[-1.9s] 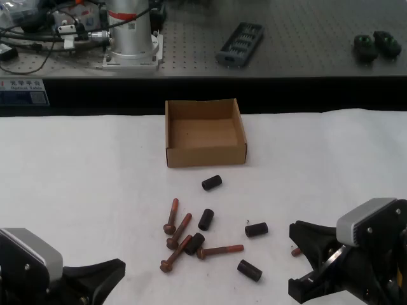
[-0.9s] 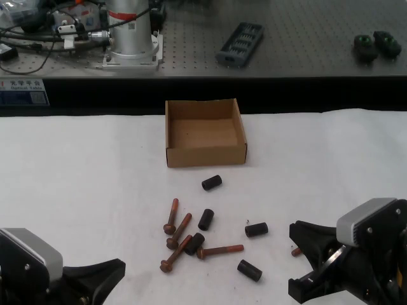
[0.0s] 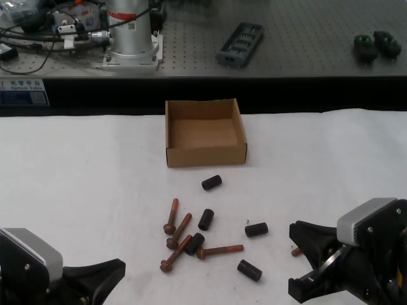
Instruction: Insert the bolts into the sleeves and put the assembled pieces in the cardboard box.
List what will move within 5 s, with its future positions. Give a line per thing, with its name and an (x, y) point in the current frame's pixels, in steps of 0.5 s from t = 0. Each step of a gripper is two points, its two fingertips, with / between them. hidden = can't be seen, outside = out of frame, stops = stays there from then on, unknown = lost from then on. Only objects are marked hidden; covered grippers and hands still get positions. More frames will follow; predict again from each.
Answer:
robot's left gripper: (118, 279)/(119, 279) (118, 279)/(119, 279) (118, 279)/(119, 279) (118, 279)/(119, 279) (122, 261)/(123, 262) (137, 224)/(138, 224) (146, 164)/(147, 165) (136, 105)/(136, 105) (61, 155)/(62, 156) (59, 195)/(59, 195) (45, 216)/(46, 216)
robot's right gripper: (297, 231)/(299, 230) (297, 231)/(299, 230) (297, 231)/(299, 230) (297, 231)/(299, 230) (299, 194)/(302, 193) (292, 182)/(294, 181) (260, 107)/(261, 106) (282, 83)/(284, 81) (287, 182)/(289, 181) (327, 207)/(331, 209) (312, 229)/(327, 239)

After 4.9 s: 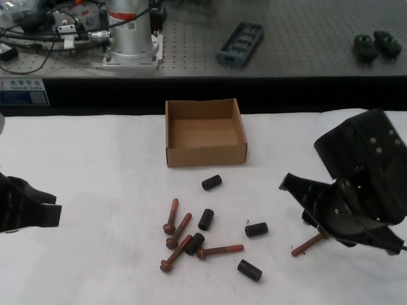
rusty bolt: (312, 242) (312, 242) (306, 236) (305, 236) (310, 245) (326, 213) (343, 181) (359, 149) (356, 165) stops
robot's left gripper: (49, 218)/(50, 218) (27, 237)/(28, 237) (17, 247)/(18, 247) (11, 251)/(12, 251) (8, 250)/(9, 250) (32, 188)/(32, 188) (132, 216)/(132, 216) (199, 210)/(201, 210) (197, 208)/(215, 214) (184, 223)/(202, 229) (193, 227)/(211, 233)
robot's right gripper: (312, 222)/(328, 232) (309, 240)/(325, 250) (305, 229)/(317, 237) (308, 236)/(315, 241) (313, 244)/(316, 244) (320, 183)/(323, 183) (356, 143)/(359, 143) (359, 145)/(362, 145) (357, 154)/(361, 153) stops

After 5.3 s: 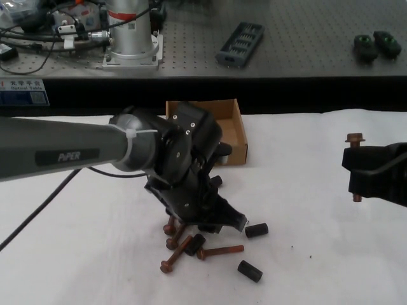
rusty bolt: (356, 165) (356, 165) (356, 165) (356, 165) (356, 166) (357, 166) (363, 147) (314, 118) (260, 159) (252, 186) (251, 181)
black sleeve: hidden hidden hidden hidden hidden hidden hidden (197, 170) (219, 226) (236, 238) (248, 261)
robot's left gripper: (202, 227)/(219, 234) (194, 232)/(209, 238) (190, 235)/(204, 241) (192, 231)/(207, 236) (192, 233)/(207, 238) (194, 234)/(204, 237) (216, 181)/(226, 183) (189, 179)/(199, 179) (214, 243)/(220, 245) (229, 261)/(233, 264) (245, 285)/(249, 290)
robot's right gripper: (357, 154)/(361, 154) (357, 154)/(361, 154) (357, 154)/(361, 154) (357, 154)/(361, 154) (357, 157)/(361, 157) (357, 157)/(361, 157) (374, 119)/(378, 119) (289, 115)/(290, 116) (258, 152)/(259, 152) (247, 169)/(247, 169) (247, 166)/(248, 166)

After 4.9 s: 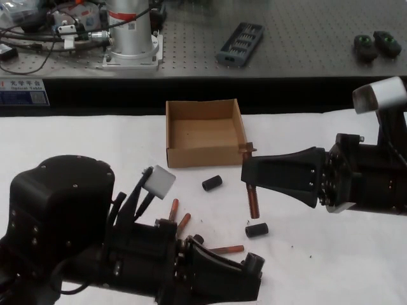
rusty bolt: (251, 179) (251, 185) (246, 179) (238, 167) (225, 184) (226, 200) stops
black sleeve: (251, 268) (243, 242) (228, 239) (207, 252) (214, 259) (221, 256) (221, 257) (225, 252) (226, 251) (225, 247) (225, 239)
robot's left gripper: (243, 289)/(247, 294) (243, 260)/(249, 264) (211, 267)/(218, 271) (206, 273)/(212, 276) (211, 281)/(217, 285) (219, 275)/(224, 280) (219, 283)/(224, 287) (223, 273)/(228, 277) (223, 272)/(229, 277) (221, 267)/(227, 270) (222, 257)/(228, 260)
robot's right gripper: (247, 166)/(248, 166) (248, 170)/(248, 170) (239, 175)/(239, 175) (237, 160)/(237, 160) (222, 175)/(222, 175) (223, 191)/(223, 191) (223, 191)/(223, 191) (224, 188)/(223, 188) (221, 191)/(221, 191) (221, 190)/(221, 190) (222, 185)/(222, 185)

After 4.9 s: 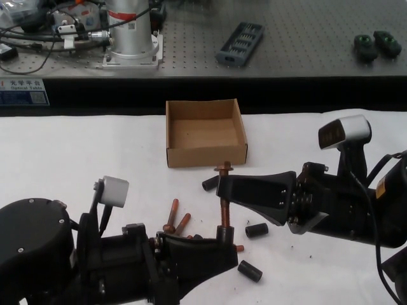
rusty bolt: (225, 198) (225, 196) (225, 205) (226, 214) (221, 228) (212, 189) (202, 142) (198, 123) (192, 117) (186, 121) (199, 137)
black sleeve: (225, 240) (226, 232) (226, 233) (226, 235) (222, 228) (213, 177) (203, 132) (201, 115) (195, 109) (190, 114) (203, 135)
robot's left gripper: (223, 261)/(228, 264) (223, 252)/(228, 254) (222, 251)/(227, 250) (223, 253)/(228, 252) (221, 251)/(227, 255) (218, 199)/(225, 203) (191, 146)/(198, 148) (207, 137)/(214, 140) (188, 116)/(195, 119) (191, 132)/(198, 134) (197, 135)/(205, 139)
robot's right gripper: (222, 186)/(221, 186) (222, 189)/(221, 189) (220, 201)/(219, 201) (220, 209)/(220, 209) (223, 211)/(218, 210) (255, 153)/(255, 160) (262, 224)/(262, 224) (231, 284)/(230, 283) outside outside outside

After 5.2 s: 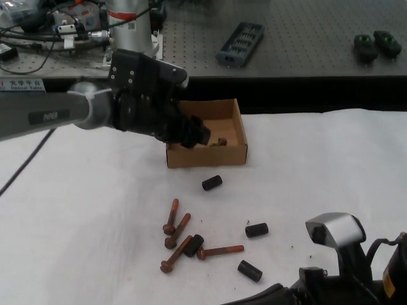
robot's left gripper: (190, 135)/(208, 142) (168, 132)/(184, 138) (177, 196)/(195, 203) (178, 223)/(197, 233) (170, 231)/(187, 243) (153, 263)/(169, 277) (166, 264)/(183, 278) (163, 262)/(178, 278) (163, 261)/(176, 274) (156, 268)/(171, 281) (157, 269)/(172, 281)
robot's right gripper: outside (234, 175)/(234, 175) (330, 153)/(331, 154) (344, 175)/(345, 175) (344, 182)/(344, 182) (341, 184)/(342, 184) (341, 184)/(341, 184) (338, 184)/(338, 185) stops

